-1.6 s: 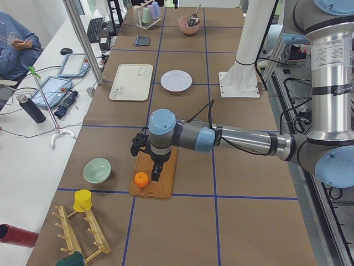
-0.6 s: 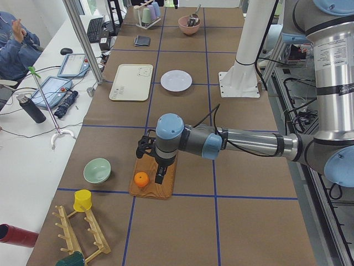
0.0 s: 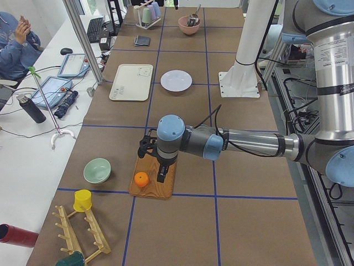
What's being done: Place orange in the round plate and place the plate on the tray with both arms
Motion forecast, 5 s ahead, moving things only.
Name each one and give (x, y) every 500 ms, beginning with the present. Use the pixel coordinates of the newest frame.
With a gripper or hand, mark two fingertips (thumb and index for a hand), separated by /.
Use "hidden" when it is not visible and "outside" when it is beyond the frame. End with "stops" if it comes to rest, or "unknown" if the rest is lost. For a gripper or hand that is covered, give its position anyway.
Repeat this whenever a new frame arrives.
orange: (142, 179) (142, 179) (142, 179) (142, 179) (142, 179) (142, 179) (142, 179) (142, 179) (142, 165) (142, 149) (151, 126)
human hand on the left: (26, 27)/(25, 21) (25, 29)/(26, 27) (24, 32)/(27, 33) (24, 33)/(28, 35) stops
human hand on the right: (24, 22)/(22, 16) (24, 25)/(23, 23) (24, 28)/(24, 30) (23, 25)/(22, 27) (23, 26)/(22, 27) (24, 27)/(23, 29) (24, 28)/(23, 30) (26, 27)/(25, 29) stops
robot's left gripper: (162, 179)/(168, 161) (162, 180)/(168, 161) (162, 176)/(166, 158) (158, 177)/(162, 160) (144, 184)/(149, 167) (139, 183)/(144, 168) (140, 188)/(144, 173) (141, 187)/(146, 172) (142, 184)/(145, 173) (140, 164)/(142, 153) (156, 122)/(156, 113)

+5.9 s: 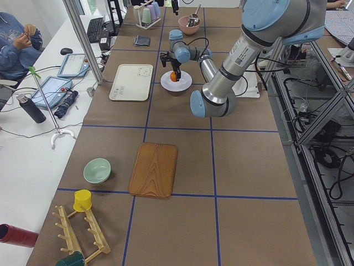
robot's left gripper: (178, 82)/(175, 75) (178, 83)/(176, 77) (179, 84)/(176, 75) (175, 84)/(173, 74) (170, 96)/(169, 85) (166, 105)/(165, 93) stops
robot's right gripper: (177, 16)/(175, 14) (177, 16)/(174, 14) (176, 17)/(174, 15) (173, 27)/(172, 25) (176, 50)/(176, 48) (177, 63)/(180, 64) (177, 66)/(180, 69) (177, 67)/(180, 71) (177, 69)/(181, 73) stops

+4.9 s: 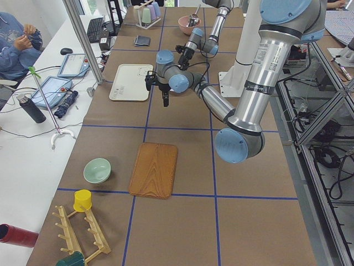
round white plate: (176, 81) (176, 82) (175, 83) (171, 80) (162, 78) (147, 75) (137, 74) (135, 76) (133, 78) stops
robot's right gripper: (178, 71)/(181, 74) (179, 73)/(180, 75) (179, 74)/(180, 74) (176, 70)/(176, 70) (169, 65)/(169, 65) (157, 66)/(157, 67) (145, 69)/(145, 70) (142, 74)/(143, 74) (142, 73)/(145, 76) (154, 66)/(160, 73) (162, 59)/(166, 63)

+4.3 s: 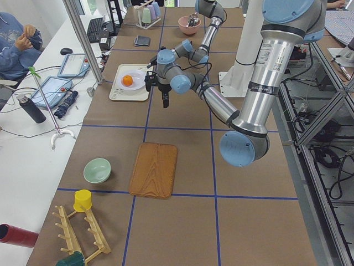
robot's left gripper: (165, 108)/(164, 95) (165, 108)/(164, 96) (164, 109)/(164, 97) (159, 123)/(161, 110) (148, 149)/(156, 136) (148, 164)/(155, 148) (152, 170)/(157, 152) (150, 175)/(157, 157) (147, 171)/(154, 154) (145, 168)/(153, 151) (145, 165)/(153, 148)
robot's right gripper: (148, 69)/(153, 74) (160, 63)/(165, 69) (158, 49)/(162, 52) (157, 31)/(159, 31) (165, 20)/(165, 18) (169, 13)/(168, 9) (169, 9)/(167, 5) (169, 4)/outside stops

